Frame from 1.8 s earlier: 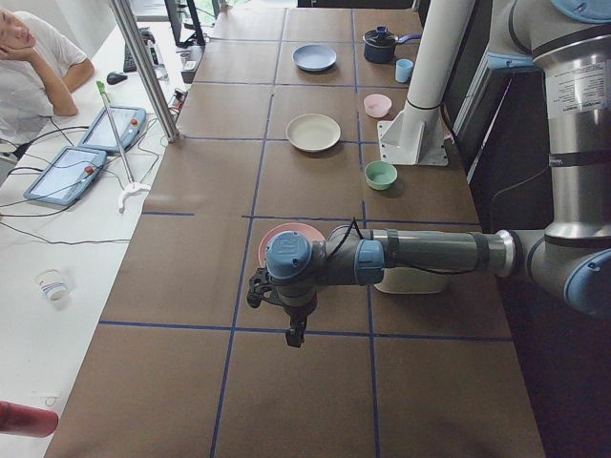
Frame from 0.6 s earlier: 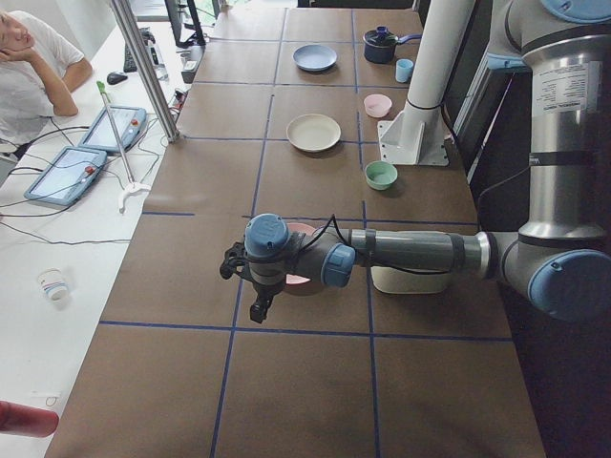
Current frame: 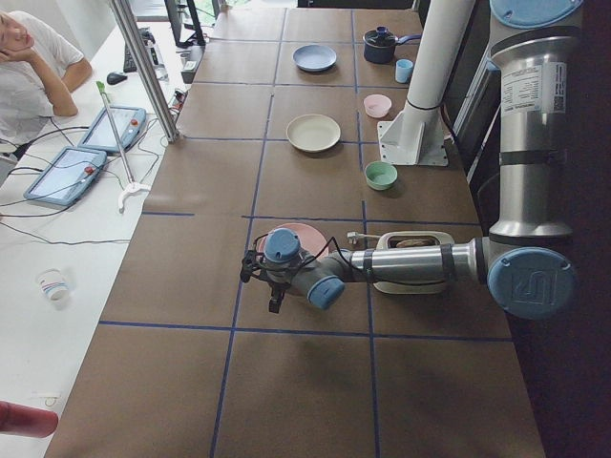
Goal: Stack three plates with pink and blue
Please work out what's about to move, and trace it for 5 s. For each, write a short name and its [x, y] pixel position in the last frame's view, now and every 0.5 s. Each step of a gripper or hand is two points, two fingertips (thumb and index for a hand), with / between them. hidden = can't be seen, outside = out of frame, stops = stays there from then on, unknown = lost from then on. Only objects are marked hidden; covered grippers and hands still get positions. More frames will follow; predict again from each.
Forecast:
pink plate: [292, 253] [295, 251] [297, 249] [292, 217] [284, 156] [308, 132] [313, 130] stops
robot's left gripper: [277, 307]/[285, 279] [289, 299]/[293, 273] [293, 285]/[293, 280] [289, 245]/[289, 243] [280, 177]/[280, 176] [305, 151]/[305, 150] [320, 146]/[320, 145] [314, 153]/[313, 142] [277, 192]/[283, 171] [260, 263]/[273, 237] [295, 329]/[304, 296]

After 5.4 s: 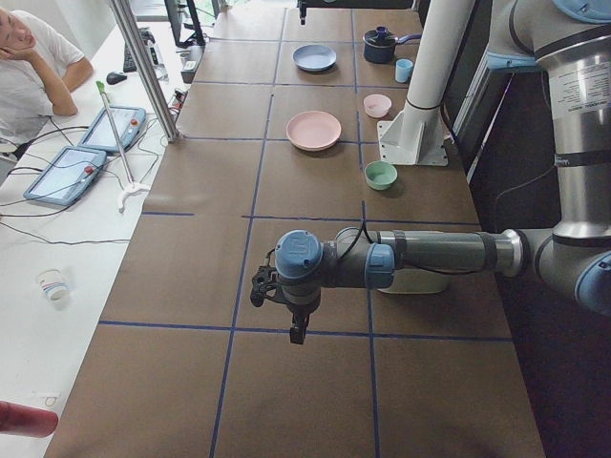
blue plate: [314, 57] [314, 57] [314, 58] [313, 59] [311, 62] [306, 73] [311, 104] [312, 116] [313, 123] [313, 128] [313, 128]
seated person's hand: [9, 50]/[1, 50] [9, 50]/[1, 50] [9, 50]/[1, 50] [9, 50]/[1, 50] [9, 50]/[1, 50] [9, 50]/[1, 50] [9, 50]/[1, 50] [9, 49]/[1, 49] [9, 49]/[1, 48] [9, 48]/[1, 45] [12, 43]/[3, 33]
robot's right gripper: [307, 28]/[306, 23] [309, 49]/[309, 45] [315, 55]/[315, 52] [316, 54]/[316, 53] [313, 53]/[313, 53] [308, 65]/[308, 65] [313, 91]/[313, 91] [321, 111]/[321, 111] [319, 111]/[319, 110] [318, 110]/[318, 109] [308, 99]/[310, 92]

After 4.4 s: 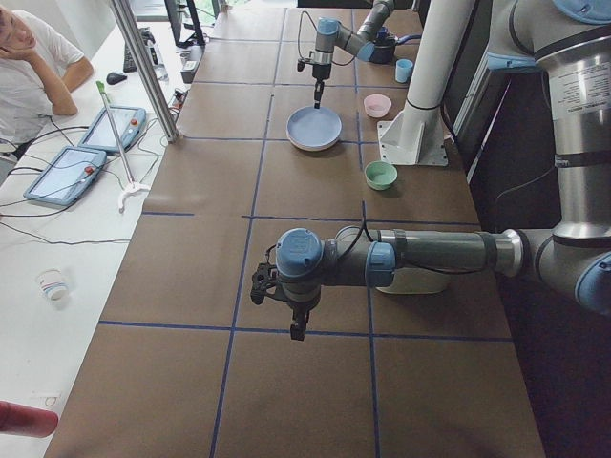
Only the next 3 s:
seated person's hand: [9, 49]/[1, 48] [11, 44]/[3, 36] [13, 41]/[3, 29] [12, 42]/[2, 34] [11, 42]/[1, 39] stops
robot's left gripper: [301, 332]/[308, 297] [300, 332]/[307, 297] [301, 335]/[308, 301] [306, 330]/[313, 296] [316, 338]/[321, 303] stops
robot's right gripper: [318, 110]/[318, 109] [312, 105]/[314, 99] [292, 67]/[292, 59] [296, 26]/[292, 18] [316, 13]/[313, 5] [321, 12]/[318, 4] [322, 12]/[318, 4]

